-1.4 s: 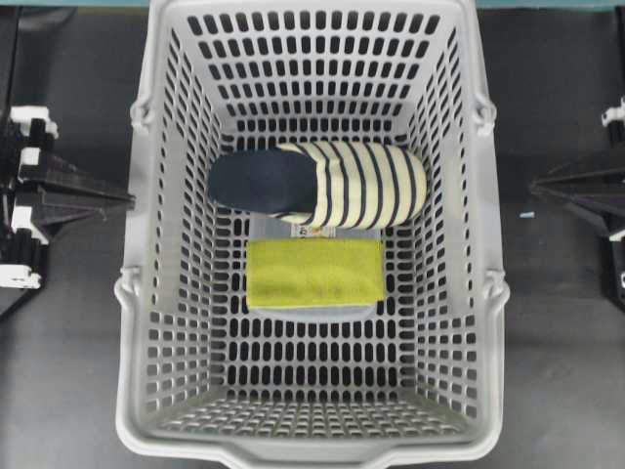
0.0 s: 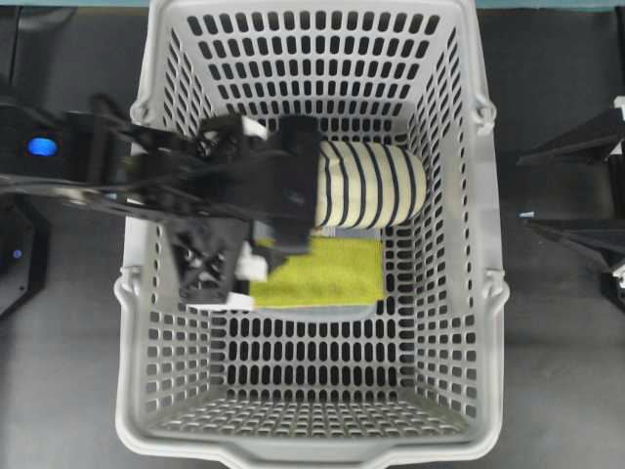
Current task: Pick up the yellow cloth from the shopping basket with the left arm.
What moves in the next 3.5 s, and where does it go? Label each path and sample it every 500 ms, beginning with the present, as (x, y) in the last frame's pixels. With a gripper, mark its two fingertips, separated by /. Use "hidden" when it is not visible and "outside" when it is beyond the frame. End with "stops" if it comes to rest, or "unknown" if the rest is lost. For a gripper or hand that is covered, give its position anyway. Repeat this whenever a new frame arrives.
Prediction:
yellow cloth: (314, 273) (314, 273) (312, 271) (309, 270) (307, 262) (302, 246) (305, 243) (309, 240)
robot's left gripper: (314, 214)/(309, 265) (343, 235)/(336, 307) (332, 249)/(328, 315) (318, 273)/(317, 291) (333, 242)/(332, 263) (330, 221)/(328, 245) (335, 219)/(334, 243) (340, 217)/(338, 241)
robot's right gripper: (545, 228)/(539, 147) (547, 227)/(541, 146) (548, 226)/(542, 146) (552, 221)/(547, 140) (553, 221)/(547, 140) (559, 219)/(552, 138) (564, 218)/(557, 137) (564, 219)/(558, 138)

